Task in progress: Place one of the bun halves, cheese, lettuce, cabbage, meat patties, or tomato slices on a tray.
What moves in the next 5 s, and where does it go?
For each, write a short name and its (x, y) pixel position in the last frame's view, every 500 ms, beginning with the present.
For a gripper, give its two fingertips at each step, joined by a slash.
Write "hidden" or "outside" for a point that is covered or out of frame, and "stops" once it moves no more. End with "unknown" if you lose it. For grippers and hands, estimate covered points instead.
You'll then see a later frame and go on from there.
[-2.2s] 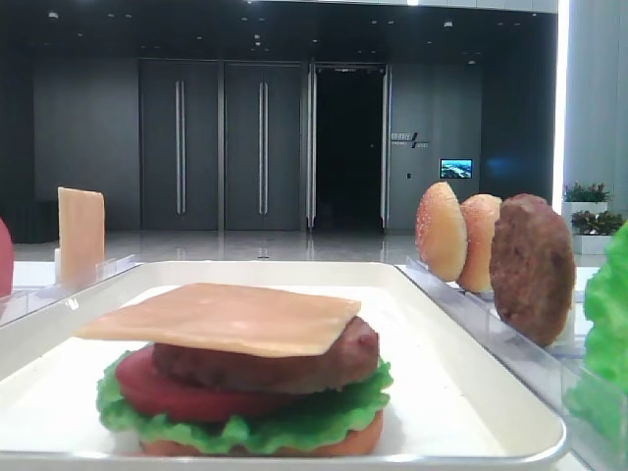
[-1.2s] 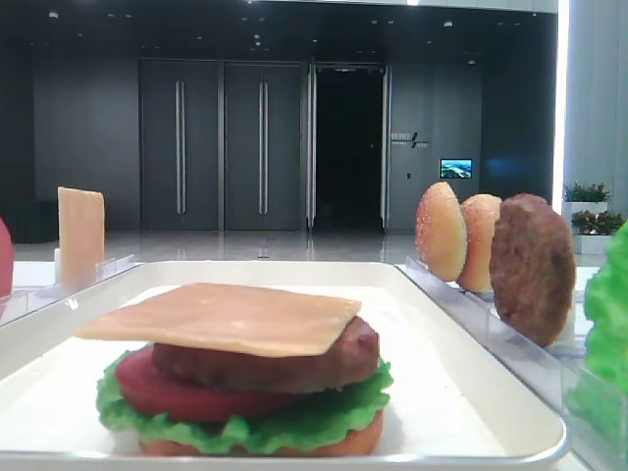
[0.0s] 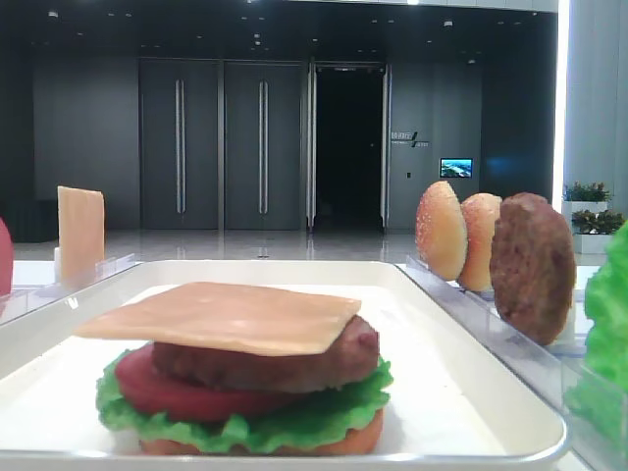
sesame top bun half: (441, 232) (441, 232) (441, 232) (441, 232) (441, 232) (441, 232) (441, 232) (441, 231) (440, 230) (439, 221) (431, 153)
black two-finger gripper: outside (617, 109)/(626, 126) (491, 102)/(556, 121) (403, 90)/(469, 108) (393, 128)/(457, 144) (392, 159)/(455, 172) (397, 185)/(460, 195) (405, 206)/(459, 210) (419, 210)/(455, 210) (420, 202)/(451, 199) (412, 126)/(445, 124)

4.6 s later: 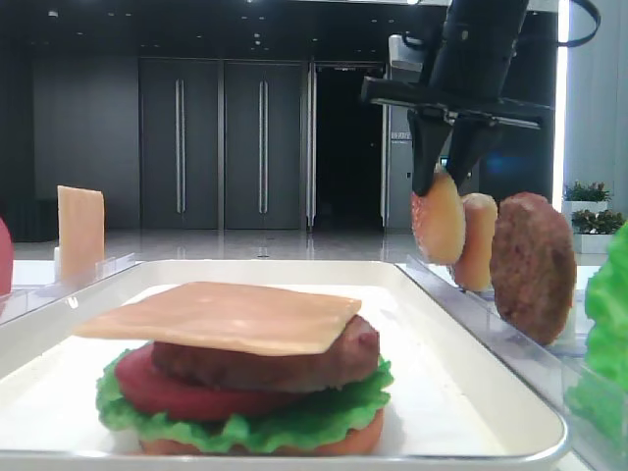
sesame top bun half: (438, 215) (428, 130) (403, 64) (399, 52) (348, 91) (191, 101) (165, 160) (198, 176) (208, 192) (203, 204) (209, 217)
black two-finger gripper: (419, 194)/(450, 191) (409, 100)/(443, 99) (389, 15)/(429, 23) (395, 0)/(438, 1) (348, 0)/(409, 44) (210, 0)/(261, 70) (186, 62)/(242, 127) (220, 83)/(275, 143) (231, 99)/(288, 158) (227, 110)/(285, 171) (230, 121)/(290, 192)

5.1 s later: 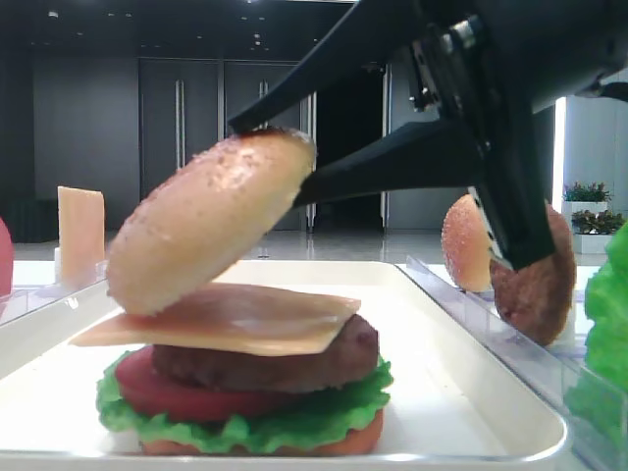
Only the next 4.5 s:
sesame top bun half: (211, 222) (241, 248) (260, 281) stops
black two-finger gripper: (232, 125)/(292, 199) (257, 154)/(341, 237) (307, 120)/(389, 241) (365, 36)/(440, 154) outside outside outside outside outside outside

